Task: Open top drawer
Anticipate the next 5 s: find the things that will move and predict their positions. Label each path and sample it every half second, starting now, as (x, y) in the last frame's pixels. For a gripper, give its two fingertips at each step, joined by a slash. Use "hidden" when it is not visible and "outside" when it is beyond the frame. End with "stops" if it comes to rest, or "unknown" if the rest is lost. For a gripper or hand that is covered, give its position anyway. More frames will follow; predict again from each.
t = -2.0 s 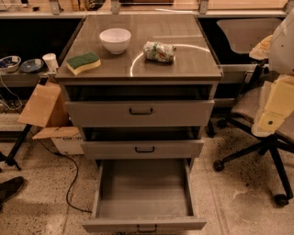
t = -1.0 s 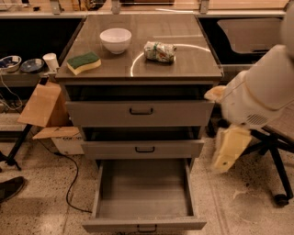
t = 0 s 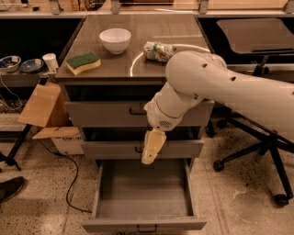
robot gripper: (147, 162)/(145, 108) (146, 159)/(145, 107) (144, 154)/(146, 106) (144, 147)/(148, 103) (149, 140)/(156, 100) (152, 136)/(162, 99) (154, 134)/(166, 99) (155, 132)/(168, 98) (154, 132)/(166, 97) (157, 134)/(167, 98) (159, 137)/(168, 100)

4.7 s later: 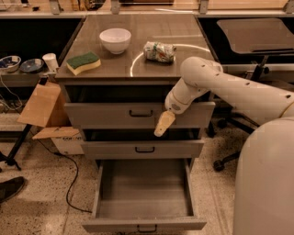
gray drawer with black handle: (140, 103) (140, 108) (140, 114) (140, 120) (140, 126) (140, 130) stops
robot gripper: (158, 134)/(167, 98) (160, 138)/(168, 101) (163, 146)/(172, 107) (166, 159)/(176, 116) (168, 174)/(180, 128) (170, 185)/(184, 136) (171, 185)/(187, 135) (173, 171)/(188, 125) (177, 155)/(189, 122) (182, 140)/(190, 122) (187, 131)/(191, 125)

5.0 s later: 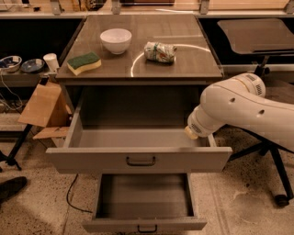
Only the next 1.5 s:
gray drawer with black handle: (140, 130) (140, 130) (140, 131) (139, 141)
robot gripper: (187, 131)/(191, 125) (184, 135)/(188, 129) (185, 142)/(190, 136) (178, 161)/(191, 135)

